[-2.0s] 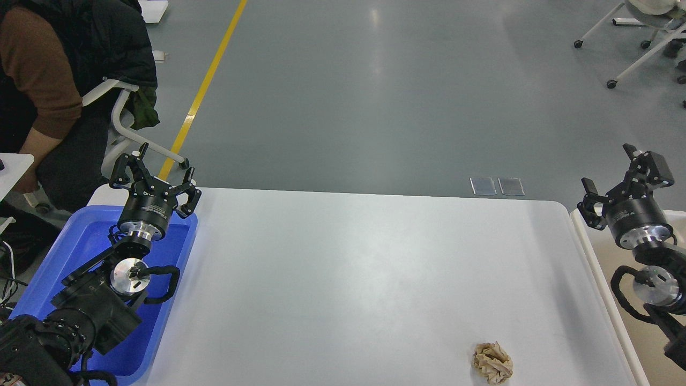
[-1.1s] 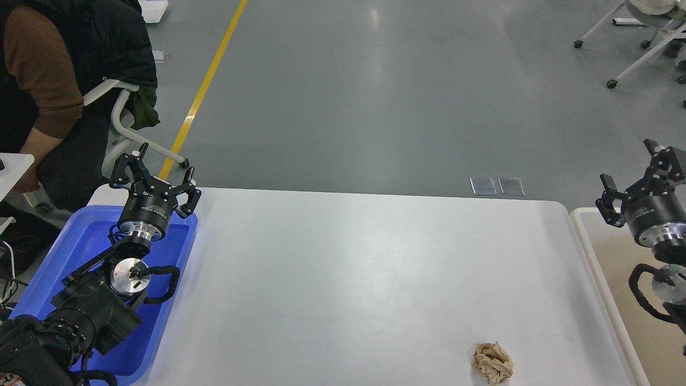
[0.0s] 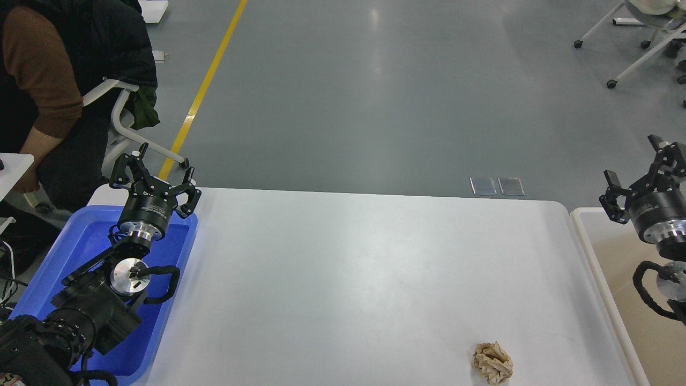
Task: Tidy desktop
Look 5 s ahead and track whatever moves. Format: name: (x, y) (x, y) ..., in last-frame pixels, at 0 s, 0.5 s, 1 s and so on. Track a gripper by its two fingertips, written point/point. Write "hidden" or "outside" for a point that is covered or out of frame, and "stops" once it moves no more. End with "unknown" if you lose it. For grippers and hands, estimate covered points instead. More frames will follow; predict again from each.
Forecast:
robot's right gripper: (665, 135)/(621, 167) (618, 128)/(593, 165) (569, 156)/(583, 183) (535, 219)/(563, 222) (508, 282)/(536, 269) (482, 323)/(506, 304) (475, 346)/(498, 327) (473, 358)/(497, 339) (471, 362)/(494, 344) (480, 358)/(480, 358) (477, 343)/(477, 343)

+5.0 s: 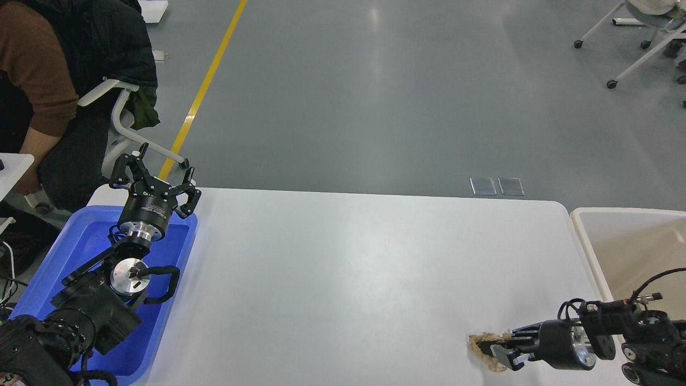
crumpled brown paper ball: (491, 351) (479, 286) (499, 175) (558, 97) (660, 99) hidden hidden hidden (684, 281) hidden hidden
robot's right gripper: (477, 342)/(477, 342) (464, 286)/(464, 286) (482, 164)/(482, 164) (544, 75)/(544, 75) (684, 85)/(684, 85) outside outside outside outside outside outside

